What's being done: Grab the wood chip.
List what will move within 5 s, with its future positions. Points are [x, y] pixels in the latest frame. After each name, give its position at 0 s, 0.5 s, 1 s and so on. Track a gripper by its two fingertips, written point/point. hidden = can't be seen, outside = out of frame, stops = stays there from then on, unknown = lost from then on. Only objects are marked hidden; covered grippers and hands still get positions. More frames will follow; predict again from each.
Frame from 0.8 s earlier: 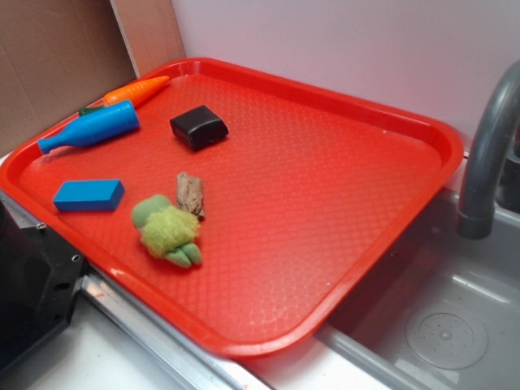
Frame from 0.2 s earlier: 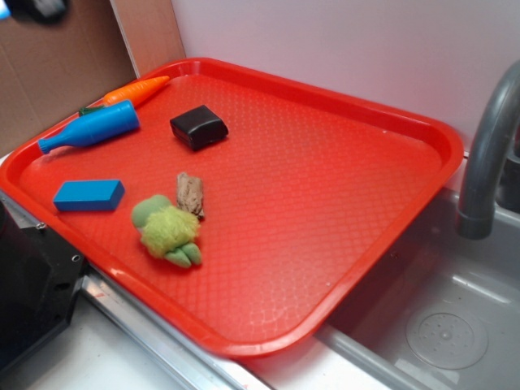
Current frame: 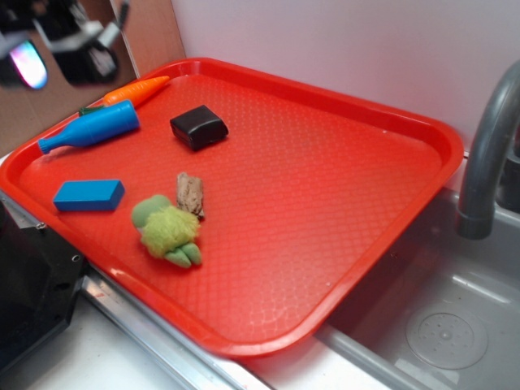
brown wood chip: [190, 196] [191, 196] [198, 197] [200, 200] [186, 206] [180, 209] [180, 209] [180, 209] [179, 209] [160, 203] [115, 139]
green plush toy: [166, 230] [166, 230] [166, 231] [163, 233] [147, 240] [141, 243] [141, 243] [141, 243] [141, 243] [129, 243] [134, 233]
black robot gripper: [29, 85]/[86, 81] [117, 153]/[175, 149] [157, 173]/[202, 173] [172, 169]/[207, 173] [90, 71]/[119, 82] [61, 44]/[89, 55] [102, 134]/[137, 154] [137, 198]/[173, 225] [156, 207]/[186, 229] [152, 199]/[175, 219] [116, 131]/[136, 149]

